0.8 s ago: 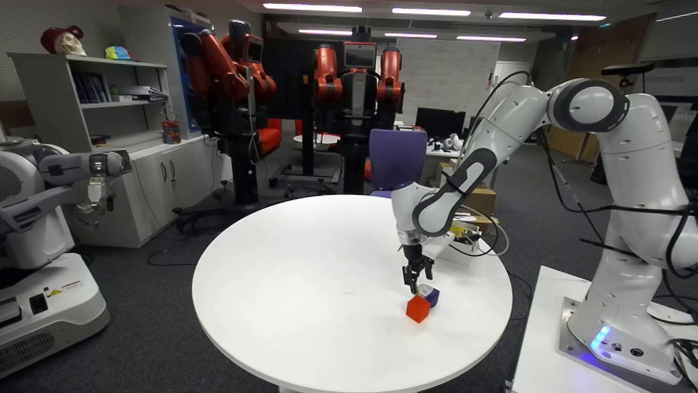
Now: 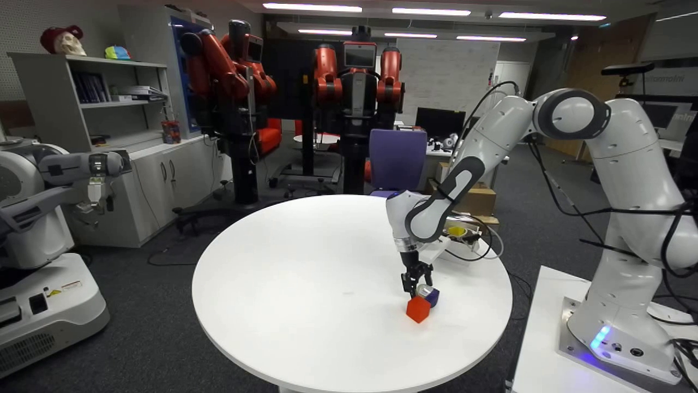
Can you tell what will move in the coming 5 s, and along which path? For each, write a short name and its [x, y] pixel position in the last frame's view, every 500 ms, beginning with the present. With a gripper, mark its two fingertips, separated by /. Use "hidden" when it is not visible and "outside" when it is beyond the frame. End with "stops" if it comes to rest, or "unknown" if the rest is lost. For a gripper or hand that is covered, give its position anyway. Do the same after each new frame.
blue and silver can: [428, 296] [424, 280] [420, 265] [425, 231] [436, 221] [442, 222] stops
gripper: [429, 285]/[416, 299] [426, 288]/[416, 300] [422, 265]/[410, 274] [427, 227]/[414, 232] [441, 217]/[427, 221] [446, 220]/[432, 223] [456, 217]/[441, 220] [463, 213]/[446, 217] [456, 211]/[437, 215] [440, 217]/[423, 218] [432, 257]/[420, 261]

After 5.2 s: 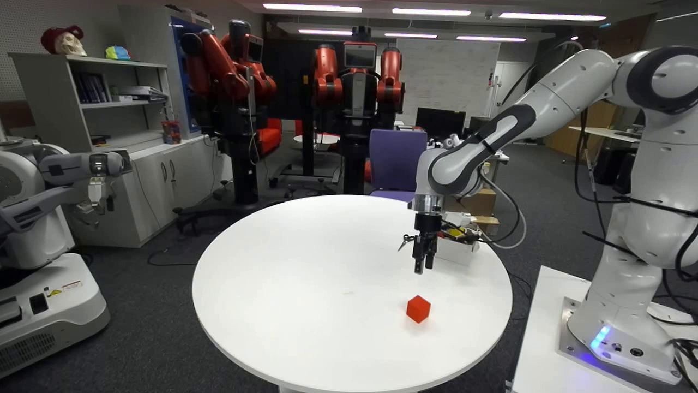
red hexagonal block: [418, 309] [418, 309] [418, 309] [418, 309] [418, 309] [418, 309] [418, 286] [429, 253] [444, 224] [448, 223] [443, 231]
gripper: [428, 267]/[418, 272] [424, 275]/[414, 283] [430, 282]/[415, 294] [427, 288]/[410, 302] [425, 295]/[409, 311] [423, 303]/[412, 315] [423, 294]/[413, 303] [430, 244]/[418, 250] [454, 220]/[441, 223] [455, 221]/[443, 224] [455, 224]/[434, 229]

